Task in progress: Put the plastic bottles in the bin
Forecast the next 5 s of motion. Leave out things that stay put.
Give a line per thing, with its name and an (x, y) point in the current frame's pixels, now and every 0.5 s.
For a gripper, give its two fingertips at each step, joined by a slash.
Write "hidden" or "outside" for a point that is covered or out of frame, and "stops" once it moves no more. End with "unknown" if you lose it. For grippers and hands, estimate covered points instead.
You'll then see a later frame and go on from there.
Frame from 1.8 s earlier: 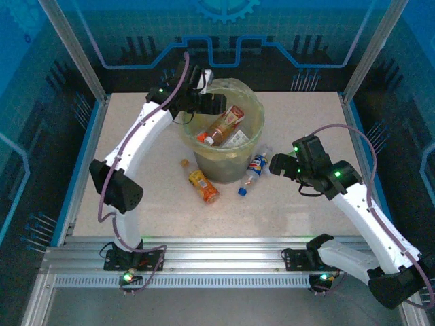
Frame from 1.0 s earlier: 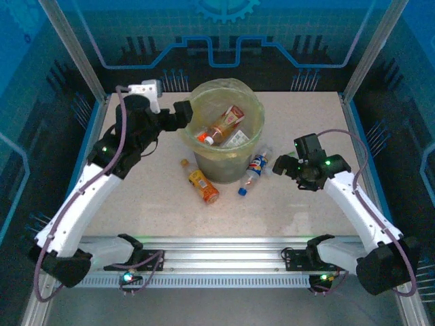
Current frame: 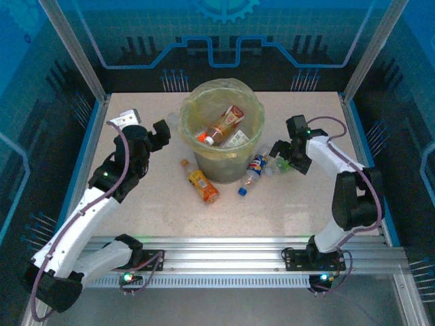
clear bottle with green label: (289, 162) (289, 162) (289, 162) (290, 162) (290, 162) (291, 151) (286, 134) (269, 107) (240, 92) (235, 105) (239, 124)
robot's left gripper: (132, 132)/(159, 123) (132, 133)/(159, 123) (133, 133)/(160, 123) (134, 133)/(160, 123) (135, 133)/(161, 123) (134, 135)/(160, 124) (134, 143)/(158, 131) (135, 147)/(158, 134) (140, 148)/(161, 135) stops
robot's right gripper: (275, 157)/(296, 168) (276, 158)/(296, 169) (280, 160)/(295, 168) (281, 161)/(294, 167) (283, 169)/(294, 174) (287, 159)/(299, 164) (280, 139)/(294, 142) (262, 109)/(277, 107) (232, 101)/(244, 93) (227, 110)/(238, 100) (228, 113)/(242, 99)

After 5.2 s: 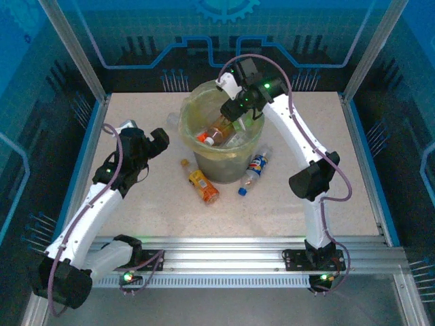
clear bottle with green label: (239, 125) (237, 126) (233, 128) (230, 135) (226, 140) stops
orange juice bottle: (200, 183) (200, 183) (200, 183) (200, 183) (200, 183) (200, 183) (200, 183) (200, 183) (200, 183) (194, 181) (186, 183)
robot's left gripper: (140, 148)/(161, 134) (140, 148)/(161, 134) (140, 148)/(161, 134) (141, 148)/(162, 135) (142, 149)/(163, 136) (152, 154)/(171, 141) (170, 184)/(187, 170) (184, 192)/(201, 180) (186, 195)/(204, 183) (187, 191)/(202, 181) (185, 191)/(195, 184)
robot's right gripper: (227, 113)/(240, 99) (219, 116)/(233, 101) (210, 120)/(223, 108) (200, 127)/(214, 117) (203, 120)/(216, 113) (230, 117)/(257, 109) (260, 137)/(288, 134) (266, 143)/(294, 142) stops

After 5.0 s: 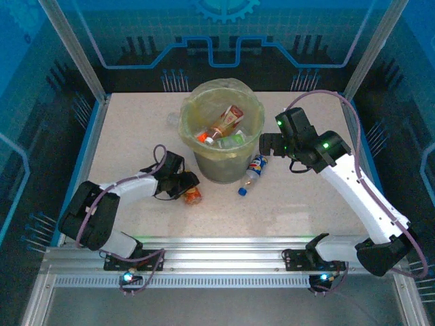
orange juice bottle: (186, 183) (172, 174) (160, 127) (175, 92) (196, 88) (209, 98) (218, 105) (220, 109) (221, 112) stops
robot's left gripper: (185, 191)/(195, 184) (169, 182)/(178, 177) (156, 136)/(167, 134) (167, 94)/(179, 98) (198, 91)/(206, 99) (208, 101)/(215, 112) (207, 102)/(216, 120) (209, 99)/(220, 119) (217, 87)/(224, 95) (225, 86)/(232, 90) (224, 91)/(232, 96)
robot's right gripper: (267, 143)/(295, 143) (267, 145)/(296, 146) (273, 148)/(301, 150) (274, 146)/(302, 149) (273, 146)/(302, 149) (276, 146)/(304, 149) (276, 146)/(305, 149) (278, 145)/(306, 149) (277, 146)/(305, 150) (278, 148)/(306, 152) (277, 150)/(305, 155)

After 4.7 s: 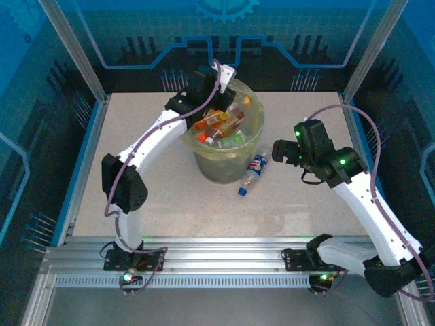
orange juice bottle: (220, 115) (220, 114) (219, 113) (219, 113) (222, 119) (225, 123) (228, 123) (229, 123) (227, 122) stops
robot's left gripper: (224, 89)/(231, 93) (225, 91)/(233, 96) (218, 85)/(232, 92) (202, 70)/(220, 77) (172, 89)/(193, 92) (176, 105)/(196, 107) (179, 109)/(198, 109) (174, 106)/(194, 105) (174, 108)/(196, 107) (189, 118)/(214, 128) (195, 111)/(217, 128)
robot's right gripper: (280, 149)/(308, 154) (273, 154)/(300, 160) (268, 160)/(292, 168) (265, 161)/(285, 168) (260, 162)/(278, 169) (259, 164)/(275, 171) (261, 165)/(274, 170) (263, 168)/(277, 174) (263, 157)/(279, 164) (255, 159)/(272, 167) (253, 164)/(270, 171)

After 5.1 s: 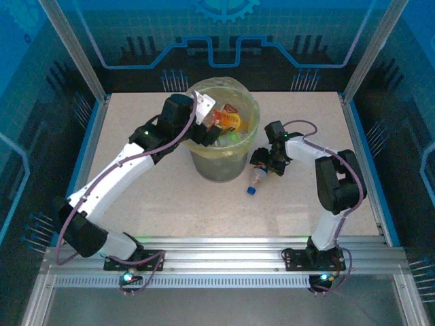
orange juice bottle: (226, 120) (226, 113) (226, 109) (226, 109) (225, 111) (223, 114) (224, 112) (227, 109) (232, 105) stops
Pepsi bottle with blue cap: (261, 168) (265, 169) (272, 162) (274, 125) (249, 89) (219, 95) (216, 104) (216, 112) (218, 116) stops
robot's left gripper: (194, 110)/(217, 127) (185, 96)/(210, 110) (174, 95)/(200, 103) (163, 99)/(191, 102) (163, 111)/(190, 110) (160, 115)/(186, 112) (161, 117)/(187, 113) (159, 116)/(185, 111) (173, 103)/(189, 101) (185, 91)/(197, 91) (194, 93)/(205, 92)
robot's right gripper: (255, 165)/(271, 172) (258, 166)/(271, 171) (266, 163)/(275, 166) (277, 124)/(287, 124) (241, 87)/(250, 81) (214, 100)/(221, 92) (209, 112)/(218, 102) (209, 120)/(222, 104) (213, 108)/(230, 95) (229, 105)/(244, 101) (235, 109)/(251, 105)

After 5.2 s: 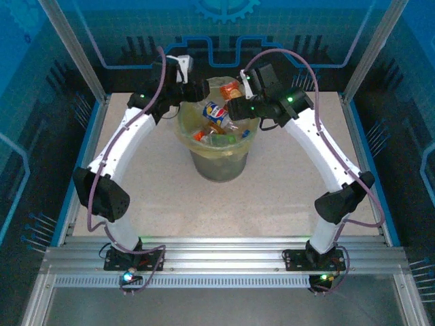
water bottle with blue label and white cap: (188, 122) (188, 122) (188, 122) (188, 122) (188, 122) hidden hidden hidden (147, 92) (137, 78) (143, 78)
robot's left gripper: (191, 87)/(206, 86) (153, 68)/(177, 60) (146, 105)/(161, 88) (158, 124)/(167, 104) (168, 130)/(176, 111) (172, 129)/(180, 110) (177, 129)/(182, 116) (169, 124)/(172, 113) (135, 92)/(140, 81) (125, 76)/(131, 65) (143, 79)/(147, 70)
robot's right gripper: (234, 109)/(254, 104) (252, 112)/(281, 108) (277, 131)/(306, 132) (280, 140)/(308, 142) (286, 145)/(314, 149) (285, 146)/(312, 150) (284, 147)/(312, 151) (283, 148)/(311, 152) (284, 149)/(311, 153) (285, 153)/(312, 157) (287, 156)/(314, 162)

